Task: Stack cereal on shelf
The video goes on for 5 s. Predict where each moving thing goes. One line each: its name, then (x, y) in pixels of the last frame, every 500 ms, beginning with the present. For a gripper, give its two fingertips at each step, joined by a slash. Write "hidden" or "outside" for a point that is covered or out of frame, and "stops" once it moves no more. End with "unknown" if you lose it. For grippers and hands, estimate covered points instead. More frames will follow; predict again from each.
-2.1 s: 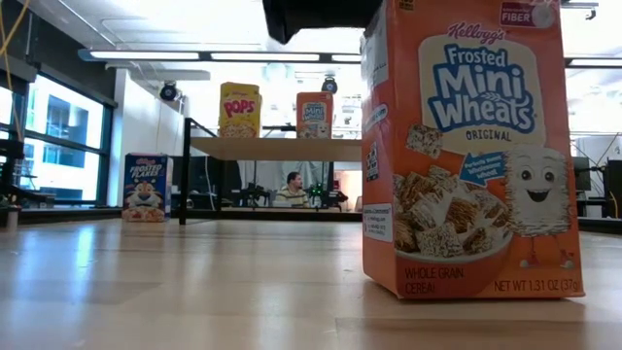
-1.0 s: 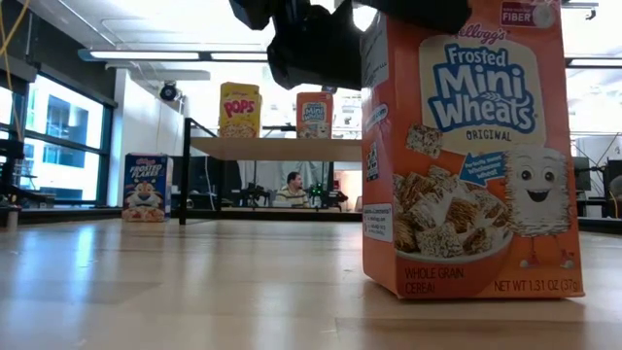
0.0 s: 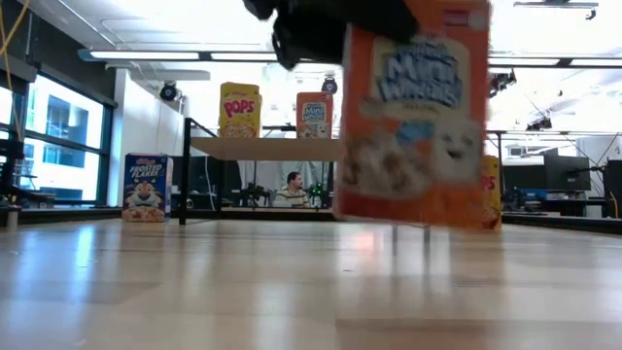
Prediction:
orange Mini Wheats cereal box: (414, 112) (348, 73) (323, 58) (309, 61) (310, 78) (314, 93) (313, 100) (312, 108) stops
robot's left gripper: (398, 67)/(413, 38) (342, 31)/(347, 13) (317, 24)/(319, 12) (302, 33)/(302, 28) (309, 63)/(309, 59) (314, 80)/(314, 77) (314, 91)/(314, 87) (313, 91)/(312, 87) (313, 91)/(313, 86) (312, 80)/(312, 75) (304, 51)/(303, 42)

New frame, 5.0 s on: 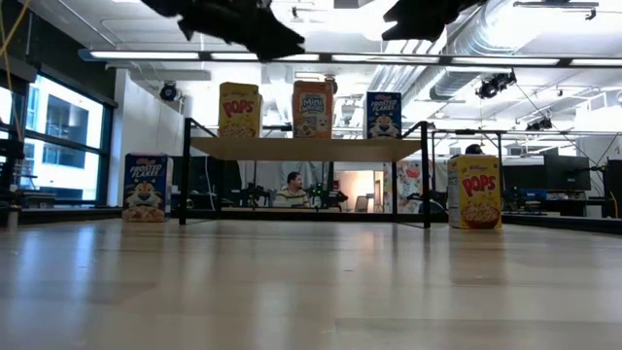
robot's left gripper: (304, 51)/(303, 42) (284, 6)/outside (251, 4)/outside (223, 23)/outside (186, 32)/(195, 3) (122, 31)/outside (31, 32)/(52, 6) outside outside outside outside

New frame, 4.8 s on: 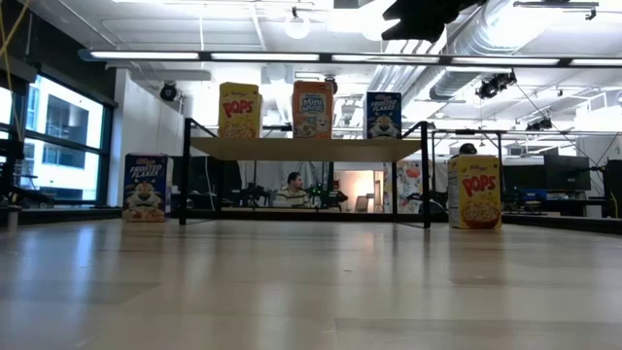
blue Frosted Flakes cereal box: hidden hidden hidden hidden hidden (94, 128) (142, 125) (221, 111) (283, 88) (314, 68) (329, 57)
robot's left gripper: outside outside outside outside outside (61, 90)/(63, 82) (147, 96)/(147, 85) (219, 86)/(217, 72) (274, 60)/(273, 46) (291, 51)/(291, 37) (302, 41)/(303, 27)
robot's right gripper: (379, 36)/(378, 52) (379, 36)/(378, 51) (379, 36)/(378, 51) (379, 36)/(378, 51) (380, 30)/(377, 48) (380, 29)/(377, 48) (372, 26)/(367, 51) (346, 23)/(338, 50) (319, 29)/(313, 57) (318, 27)/(311, 58) (319, 41)/(314, 69)

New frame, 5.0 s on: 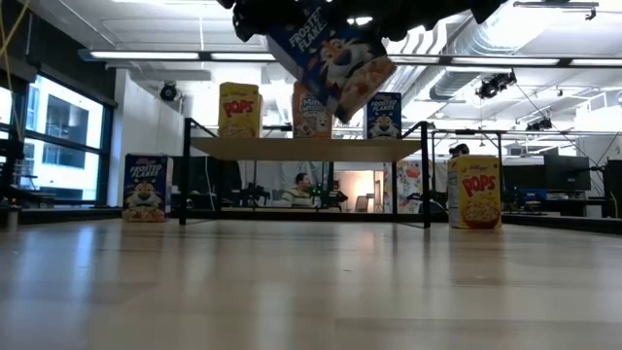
blue Frosted Flakes cereal box: (330, 56) (334, 52) (333, 60) (311, 170) (319, 178) stops
robot's left gripper: (303, 40)/(305, 25) (307, 35)/(309, 19) (308, 35)/(309, 19) (308, 37)/(310, 15) (298, 45)/(296, 22) (276, 31)/(273, 5) (246, 10)/outside (241, 6)/outside stops
robot's right gripper: (319, 41)/(314, 69) (321, 46)/(316, 70) (321, 47)/(316, 69) (320, 48)/(316, 69) (320, 47)/(316, 69) (324, 36)/(317, 65) (323, 30)/(319, 69) (330, 58)/(331, 89) (327, 107)/(333, 124) (326, 140)/(333, 152) (329, 150)/(335, 159)

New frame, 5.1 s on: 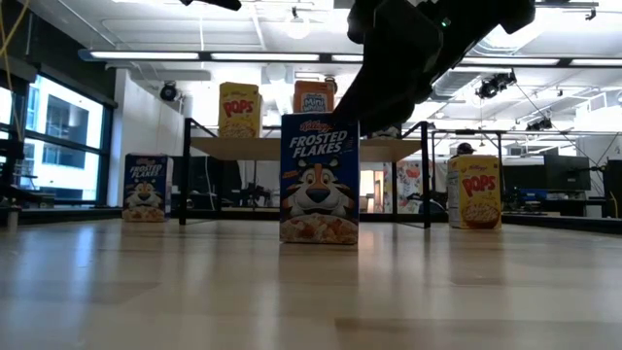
blue Frosted Flakes cereal box: (319, 178) (319, 178) (319, 168) (326, 120) (343, 72) (370, 66) (382, 87) (385, 96) (388, 105) stops
robot's left gripper: (241, 7)/outside (241, 7)/outside (241, 7)/outside (240, 8)/outside (240, 8)/outside (240, 8)/outside (241, 8)/outside (244, 30)/(251, 17) (242, 43)/(252, 35) stops
robot's right gripper: (329, 150)/(335, 159) (330, 151)/(334, 159) (331, 150)/(334, 157) (336, 95)/(336, 105) (350, 48)/(347, 58) (380, 51)/(375, 58) (392, 77)/(388, 81) (397, 82)/(393, 87) (395, 94)/(391, 97) (394, 98)/(391, 101) (395, 99)/(391, 102)

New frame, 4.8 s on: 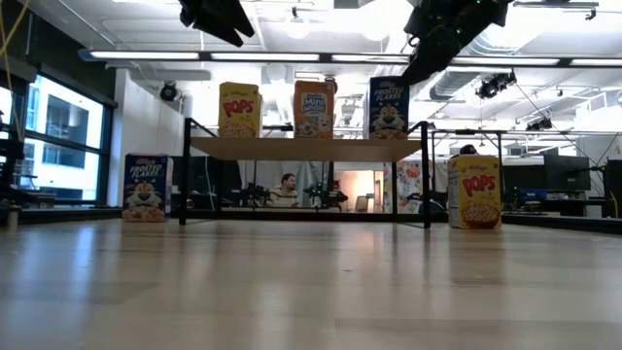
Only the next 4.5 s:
robot's right gripper: (394, 98)/(391, 101) (394, 102)/(391, 105) (393, 103)/(389, 106) (395, 102)/(391, 105) (405, 87)/(403, 89) (422, 84)/(420, 90) (453, 102)/(450, 109) (467, 116)/(465, 123) (473, 133)/(467, 136) (478, 162)/(472, 160)

